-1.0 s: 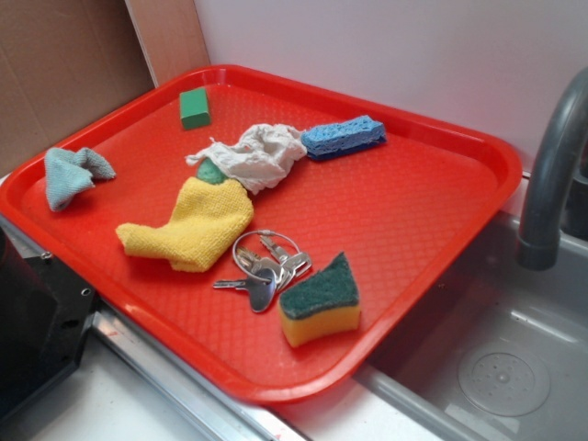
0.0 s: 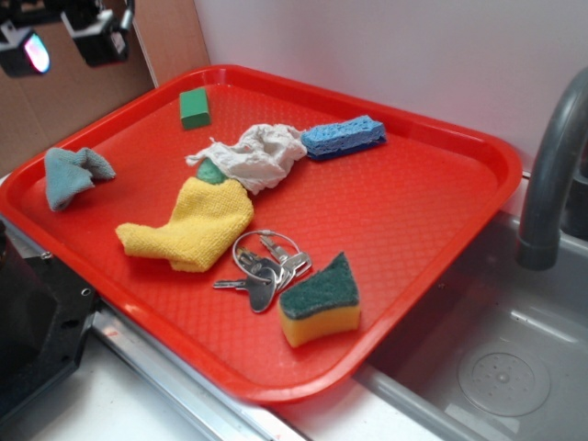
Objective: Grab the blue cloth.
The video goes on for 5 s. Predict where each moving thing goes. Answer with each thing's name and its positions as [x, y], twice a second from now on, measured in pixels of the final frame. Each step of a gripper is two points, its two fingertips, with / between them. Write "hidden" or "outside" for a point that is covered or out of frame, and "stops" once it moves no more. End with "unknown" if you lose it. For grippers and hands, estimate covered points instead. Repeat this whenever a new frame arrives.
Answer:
light blue cloth: [73, 174] [73, 175] [73, 179] [74, 190] [74, 196] [75, 190] [75, 190] [75, 191] [72, 195] [91, 171] [119, 138]
robot's right gripper: [48, 68]/[112, 59] [42, 103]/[109, 82] [59, 158]/[124, 144] [80, 181]/[129, 172] [89, 189]/[110, 186] [89, 152]/[117, 147] [72, 154]/[135, 144] [40, 173]/[103, 167] [53, 195]/[111, 193] [89, 189]/[124, 187] [144, 141]/[164, 142]

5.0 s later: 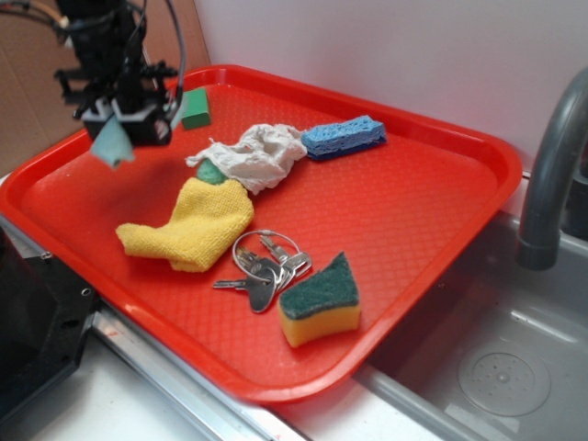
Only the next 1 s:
light blue cloth: [119, 138] [125, 17] [81, 2]
robot's right gripper: [144, 141]/[164, 142] [170, 5]/[190, 4] outside

